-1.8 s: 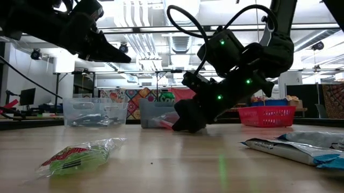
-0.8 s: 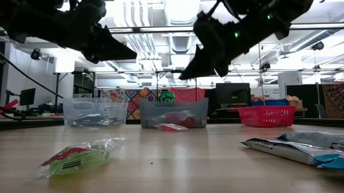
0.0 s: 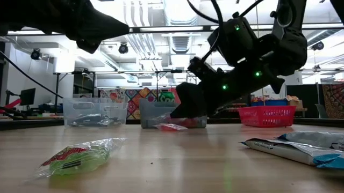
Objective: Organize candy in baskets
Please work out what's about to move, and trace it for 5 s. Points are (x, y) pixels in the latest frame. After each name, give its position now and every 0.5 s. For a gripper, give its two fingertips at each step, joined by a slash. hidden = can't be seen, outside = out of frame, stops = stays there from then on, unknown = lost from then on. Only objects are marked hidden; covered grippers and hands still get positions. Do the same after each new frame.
red candy in clear wrapper: (171, 127) (167, 126) (163, 120) (161, 102) (167, 108) (173, 115) (175, 118) stops
green ring pop in clear wrapper: (80, 158) (80, 158) (80, 158) (80, 158) (80, 158) (80, 158) (81, 155) (83, 150) (85, 146) (109, 107) (152, 59)
robot's left gripper: (127, 29)/(127, 29) (127, 29)/(127, 29) (127, 29)/(127, 29) (121, 28)/(121, 28) (122, 27)/(122, 27) (121, 31)/(121, 31) (106, 65)/(101, 55) (113, 127)/(101, 127) (101, 155)/(94, 159) (108, 104)/(108, 104) (150, 42)/(150, 42)
robot's right gripper: (172, 116)/(176, 115) (172, 133)/(181, 131) (175, 134)/(176, 134) (169, 92)/(169, 92) (182, 82)/(182, 82) (181, 84)/(186, 85) (200, 63)/(202, 67) (214, 53)/(213, 59) (217, 53)/(215, 59) (217, 52)/(214, 59) (200, 19)/(198, 29)

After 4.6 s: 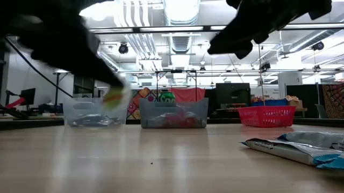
green ring pop in clear wrapper: (114, 97) (162, 49) (162, 49) (163, 49) (166, 53) (175, 74) (184, 97) (185, 110) (186, 117) stops
robot's left gripper: (119, 87)/(119, 87) (155, 41)/(155, 41) (160, 38)/(160, 38) (161, 36)/(161, 36) (161, 24)/(165, 21) (139, 17)/(145, 14) (128, 32)/(133, 31) (126, 52)/(125, 49) (121, 57)/(117, 57) stops
robot's right gripper: (212, 47)/(210, 54) (196, 22)/(194, 32) (167, 40)/(168, 49) (163, 49)/(164, 50) (167, 51)/(167, 51) (179, 80)/(179, 80) (186, 90)/(189, 90) (198, 57)/(201, 69) (280, 54)/(288, 70) (324, 113)/(330, 120) (330, 132)/(336, 139)

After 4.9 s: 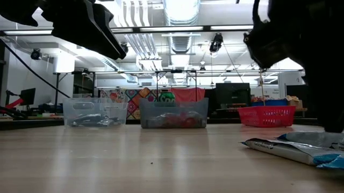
white and blue candy bar: (317, 141) (317, 141) (301, 112) (272, 86) (262, 85) (264, 99) (267, 114) (268, 120) stops
white and blue candy bar: (292, 152) (290, 152) (290, 152) (290, 152) (290, 152) (290, 152) (290, 152) (275, 150) (250, 147) (225, 143) (216, 142)
robot's left gripper: (122, 56)/(117, 57) (123, 55)/(118, 56) (91, 61)/(80, 61) (66, 61)/(52, 61) (73, 44)/(70, 42) (86, 35)/(85, 31) (113, 35)/(114, 26) (134, 35)/(138, 29) (136, 34)/(141, 29) (136, 35)/(142, 30) (143, 29)/(151, 16)
robot's right gripper: (330, 123)/(336, 130) (322, 155)/(325, 156) (292, 122)/(292, 122) (255, 73)/(255, 73) (260, 91)/(263, 90) (250, 90)/(254, 90) (244, 61)/(243, 66) (272, 68)/(259, 73) (277, 135)/(275, 135) (203, 121)/(203, 121) (213, 104)/(213, 104)

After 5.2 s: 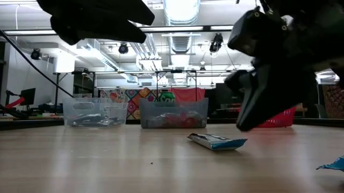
white and blue candy bar: (216, 142) (132, 142) (101, 141) (107, 140) (108, 128) (145, 60) (231, 133) (250, 154) stops
robot's left gripper: (143, 35)/(149, 21) (104, 61)/(113, 47) (84, 114)/(81, 122) (90, 142)/(87, 150) (93, 128)/(93, 128) (126, 52)/(126, 52) (169, 20)/(169, 20) (149, 21)/(149, 21) (146, 29)/(146, 29) (147, 28)/(147, 28) (148, 24)/(148, 24)
robot's right gripper: (241, 127)/(241, 127) (159, 119)/(159, 119) (165, 90)/(165, 90) (202, 85)/(202, 85) (204, 42)/(203, 42) (214, 32)/(214, 32) (207, 17)/(207, 17) (211, 20)/(211, 20) (239, 56)/(239, 56) (267, 30)/(262, 35) (298, 9)/(268, 37)

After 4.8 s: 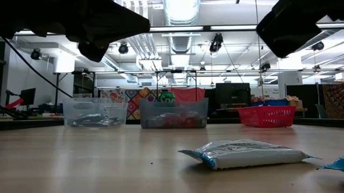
white and blue candy bar: (250, 154) (250, 154) (239, 148) (227, 146) (221, 141) (234, 127) (250, 110) (264, 101) (266, 116) stops
robot's left gripper: (147, 26)/(147, 26) (150, 19)/(150, 19) (149, 24)/(149, 24) (149, 26)/(149, 26) (149, 27)/(149, 27) outside outside (124, 3)/(124, 3) (124, 3)/(124, 3) outside outside
robot's right gripper: (295, 11)/(272, 32) (274, 78)/(248, 88) (258, 149)/(233, 141) (237, 172)/(225, 163) (221, 155)/(215, 152) (209, 86)/(208, 88) (248, 83)/(251, 83) (260, 98)/(265, 96) (253, 93)/(259, 92) (254, 66)/(255, 70) outside/(339, 30)

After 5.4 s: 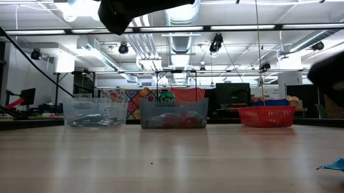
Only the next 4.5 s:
white and blue candy bar: (340, 165) (313, 154) (306, 153) (298, 151) (291, 149) (285, 147) (284, 142) (284, 128) stops
robot's left gripper: outside outside (199, 34)/(215, 10) (260, 62)/(286, 58) (261, 96)/(278, 100) (253, 123)/(266, 132) (235, 145)/(239, 152) (246, 131)/(246, 131) (247, 130)/(247, 130) (248, 135)/(248, 135)
robot's right gripper: outside (297, 138)/(287, 136) (281, 75)/(272, 77) outside outside outside/(343, 118) outside/(338, 105) (334, 82)/(322, 85) (339, 92)/(310, 88) (333, 109)/(294, 100)

